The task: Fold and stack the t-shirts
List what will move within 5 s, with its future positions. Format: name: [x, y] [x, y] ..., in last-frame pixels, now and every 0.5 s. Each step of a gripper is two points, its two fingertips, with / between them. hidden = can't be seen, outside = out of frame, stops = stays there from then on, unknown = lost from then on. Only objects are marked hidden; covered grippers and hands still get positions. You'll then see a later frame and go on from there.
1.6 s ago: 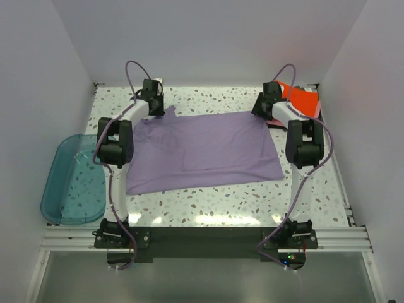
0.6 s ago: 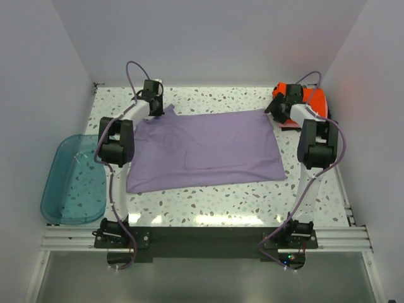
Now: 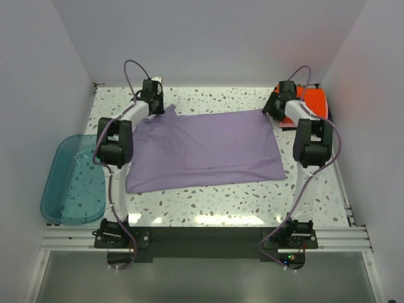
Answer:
robot's left gripper: [158, 111]/[162, 111] [158, 100]/[164, 100] [161, 109]/[164, 109] [163, 110]/[163, 110] [163, 110]/[163, 110] [163, 110]/[163, 110] [163, 111]/[163, 111] [162, 101]/[162, 101] [160, 100]/[160, 100] [155, 112]/[155, 112] [151, 134]/[151, 134]
robot's right gripper: [264, 113]/[274, 118] [261, 111]/[271, 114] [262, 111]/[272, 113] [260, 110]/[269, 111] [258, 109]/[266, 111] [257, 106]/[264, 109] [260, 107]/[261, 108] [259, 110]/[259, 110] [264, 104]/[264, 104] [267, 114]/[267, 114] [272, 131]/[272, 131]

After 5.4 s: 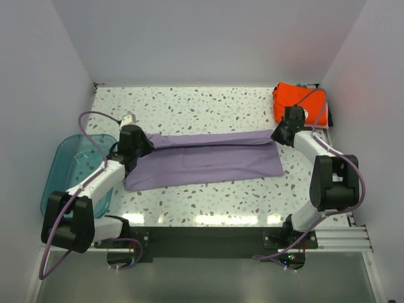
robot's left gripper: [152, 144]/[152, 144] [146, 156]/[153, 152] [146, 145]/[150, 143] [145, 141]/[151, 137] [142, 151]/[150, 145] [150, 139]/[159, 133] [150, 140]/[158, 134] [149, 142]/[155, 137] [148, 143]/[153, 139] [145, 148]/[146, 148] [140, 145]/[140, 145]
robot's right gripper: [274, 138]/[274, 138] [273, 147]/[278, 151] [258, 134]/[264, 137] [256, 139]/[262, 142] [253, 140]/[259, 143] stops

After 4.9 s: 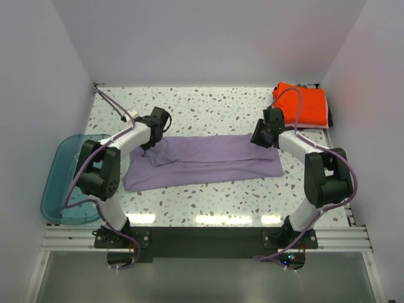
robot's left gripper: [142, 145]/[142, 145] [144, 145]/[150, 141] [153, 149]/[162, 143] [158, 152]/[162, 149] [158, 159]/[159, 159] [154, 176]/[159, 172] [140, 167]/[147, 159] [127, 150]/[138, 139] stops
robot's right gripper: [251, 141]/[256, 143] [249, 140]/[254, 142] [249, 140]/[254, 141] [250, 140]/[255, 142] [250, 140]/[255, 142] [246, 144]/[252, 145] [200, 147]/[206, 146] [164, 150]/[170, 149] [156, 143]/[161, 142] [156, 145]/[161, 144] [155, 147]/[157, 147]

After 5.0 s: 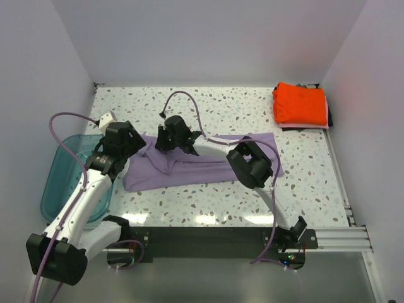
purple t-shirt: [202, 160] [202, 160] [202, 160] [202, 160] [202, 160] [203, 159] [200, 154] [182, 158] stops
robot's left gripper: [127, 148]/[141, 139] [125, 148]/[139, 138] [114, 142]/[128, 131] [113, 141]/[127, 130] [135, 152]/[145, 143] [145, 164]/[153, 154] [146, 135]/[154, 127] [166, 104]/[181, 100] [168, 94]/[183, 88] [149, 145]/[159, 138] [148, 182]/[158, 175]
robot's right gripper: [156, 147]/[157, 147] [156, 152]/[156, 152] [141, 159]/[141, 159] [133, 173]/[139, 170] [188, 141]/[198, 140] [243, 146]/[256, 147] [235, 167]/[247, 169] [173, 200]/[188, 198] [190, 191]/[205, 187] [190, 207]/[197, 203] [202, 211]/[212, 206]

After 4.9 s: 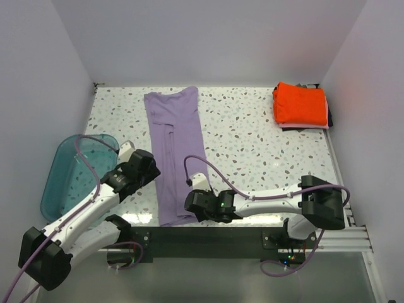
purple t-shirt: [180, 157] [180, 157] [180, 157] [180, 157] [180, 157] [186, 158] [186, 158] [187, 161] [185, 155] [183, 149] [184, 142]
robot's left gripper: [147, 177]/[157, 169] [151, 195]/[163, 189] [157, 200]/[171, 195] [151, 210]/[163, 204] [150, 212]/[162, 207] [162, 221]/[175, 219] [178, 225]/[190, 222] [183, 225]/[183, 225] [177, 225]/[177, 225] [165, 176]/[165, 176] [166, 149]/[166, 149]
robot's right gripper: [198, 211]/[207, 206] [209, 209]/[217, 206] [227, 209]/[228, 209] [214, 212]/[222, 209] [209, 211]/[210, 211] [224, 210]/[224, 210] [224, 210]/[224, 210] [222, 214]/[222, 214] [220, 215]/[220, 215] [203, 166]/[203, 166] [201, 140]/[201, 140]

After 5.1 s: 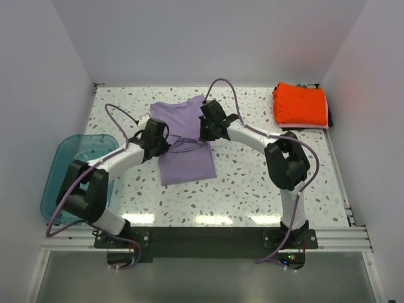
purple t-shirt: [184, 141] [184, 141] [184, 141] [184, 141] [184, 141] [184, 141] [185, 140] [188, 148] stops
robot's left gripper: [166, 147]/[166, 147] [160, 139]/[167, 134] [172, 157]/[172, 157] [171, 137]/[172, 136] [160, 123]/[165, 120] [164, 142]/[164, 142] [165, 139]/[165, 139] [167, 146]/[167, 146] [157, 144]/[165, 139] [155, 184]/[166, 179] [160, 192]/[168, 187]
robot's right gripper: [201, 139]/[201, 139] [203, 135]/[214, 135] [196, 150]/[198, 150] [195, 132]/[198, 132] [200, 134]/[205, 134] [196, 130]/[200, 130] [203, 133]/[206, 134] [209, 142]/[212, 143] [216, 148]/[225, 148] [220, 179]/[230, 178] [218, 182]/[228, 182]

